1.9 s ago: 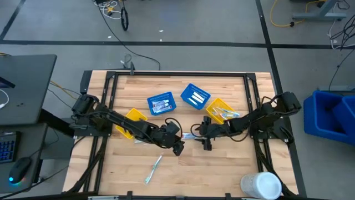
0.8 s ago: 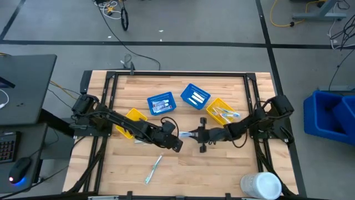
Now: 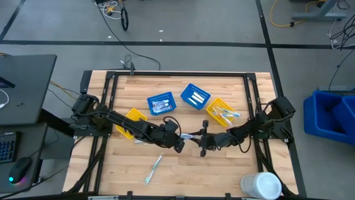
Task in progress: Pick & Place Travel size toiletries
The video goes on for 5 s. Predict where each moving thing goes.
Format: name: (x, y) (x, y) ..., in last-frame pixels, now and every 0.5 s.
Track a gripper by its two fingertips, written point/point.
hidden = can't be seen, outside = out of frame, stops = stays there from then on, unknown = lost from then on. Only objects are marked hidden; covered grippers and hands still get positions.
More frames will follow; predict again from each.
robot's left gripper: (180, 136)/(184, 139) (182, 137)/(184, 138) (182, 135)/(183, 137) (179, 130)/(179, 130) (179, 130)/(179, 131) (177, 132)/(180, 135) (175, 136)/(177, 141) (173, 138)/(176, 142) stops
robot's right gripper: (188, 137)/(189, 135) (188, 137)/(188, 134) (188, 138)/(188, 132) (189, 137)/(191, 127) (190, 137)/(191, 131) (190, 139)/(190, 136) (189, 142)/(190, 134) stops

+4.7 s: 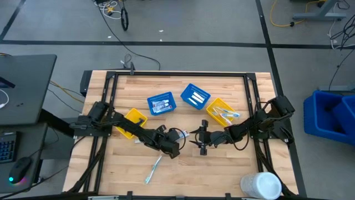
small toothpaste tube: (181, 137) (175, 133) (166, 108) (163, 105) stops
robot's left gripper: (174, 139)/(175, 141) (170, 136)/(172, 138) (159, 113)/(161, 114) (156, 105)/(157, 107) (153, 105)/(155, 110) (161, 114)/(163, 119) (157, 141)/(158, 146) (153, 143)/(153, 148) (150, 141)/(151, 147) (151, 144)/(152, 150) (143, 140)/(144, 145)
robot's right gripper: (189, 141)/(190, 133) (189, 141)/(190, 133) (189, 140)/(190, 133) (189, 141)/(189, 133) (189, 141)/(189, 134) (189, 141)/(189, 134) (189, 141)/(190, 134) (189, 144)/(189, 136) (189, 152)/(189, 145) (191, 156)/(189, 150) (191, 156)/(189, 150)

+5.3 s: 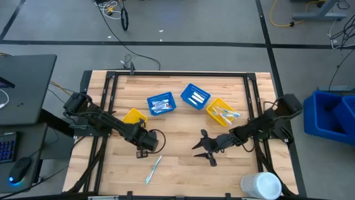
silver nail clipper: hidden hidden hidden (141, 142) hidden hidden hidden (192, 126) (191, 122) stops
robot's left gripper: (145, 139)/(145, 144) (147, 139)/(147, 145) (147, 138)/(148, 143) (145, 139)/(146, 144) (148, 141)/(148, 142) (169, 136)/(170, 138) (190, 125)/(191, 127) (193, 125)/(193, 126) (194, 119)/(195, 121) stops
robot's right gripper: (193, 156)/(192, 150) (206, 151)/(204, 144) (206, 151)/(204, 144) (206, 150)/(204, 144) (206, 150)/(204, 145) (203, 143)/(203, 136) (194, 139)/(195, 132) (188, 130)/(190, 123) (187, 126)/(188, 122) (187, 124)/(188, 122) (188, 122)/(188, 121)

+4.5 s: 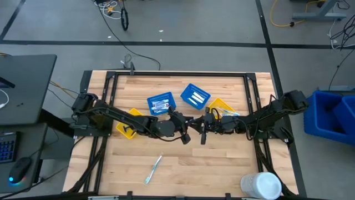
silver nail clipper: (191, 121) (190, 121) (194, 112) (196, 100) stops
wrapped teal toothbrush: (154, 169) (154, 169) (154, 169) (154, 169) (154, 169) (154, 169) (154, 169) (154, 169) (154, 169) (153, 169) (164, 158)
robot's left gripper: (193, 117)/(194, 119) (193, 117)/(194, 120) (186, 113)/(189, 119) (183, 112)/(187, 118) (184, 109)/(187, 115) (184, 110)/(187, 115) (179, 136)/(181, 142) (157, 155)/(160, 160) (155, 158)/(159, 163) (157, 158)/(159, 164) (165, 154)/(165, 155)
robot's right gripper: (187, 124)/(188, 122) (188, 122)/(188, 121) (193, 114)/(193, 113) (198, 99)/(199, 98) (196, 97)/(197, 96) (194, 98)/(199, 94) (190, 113)/(193, 107) (195, 140)/(195, 132) (195, 141)/(195, 133) (193, 141)/(193, 133) (188, 149)/(186, 142)

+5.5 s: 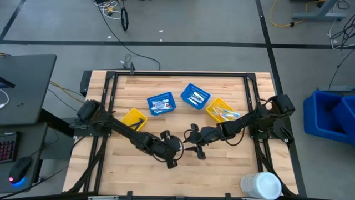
wrapped teal toothbrush: (174, 147) (179, 144) (179, 144) (181, 143) (185, 140) (201, 130) (214, 122) (220, 119) (226, 115) stops
robot's left gripper: (179, 149)/(179, 150) (182, 146)/(183, 147) (182, 146)/(183, 147) (182, 142)/(183, 146) (181, 139)/(183, 144) (176, 131)/(179, 136) (169, 124)/(172, 130) (169, 124)/(172, 129) (169, 123)/(172, 129) (170, 122)/(173, 127) (167, 125)/(170, 130)
robot's right gripper: (185, 150)/(184, 144) (184, 148)/(183, 144) (184, 146)/(184, 145) (184, 144)/(184, 144) (187, 144)/(187, 143) (204, 137)/(204, 137) (228, 114)/(229, 113) (237, 108)/(238, 108) (231, 113)/(232, 113) (227, 116)/(231, 112) (218, 113)/(223, 108)

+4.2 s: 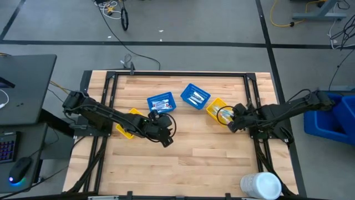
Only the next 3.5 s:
robot's left gripper: (169, 123)/(172, 129) (170, 123)/(172, 129) (163, 117)/(165, 123) (145, 106)/(147, 112) (135, 107)/(135, 113) (131, 106)/(131, 112) (132, 110)/(132, 117) (139, 115)/(138, 121)
robot's right gripper: (231, 116)/(232, 115) (225, 115)/(230, 110) (216, 114)/(218, 108) (218, 110)/(220, 105) (224, 110)/(225, 107) (228, 112)/(229, 109) (228, 113)/(229, 110) (225, 118)/(225, 114)

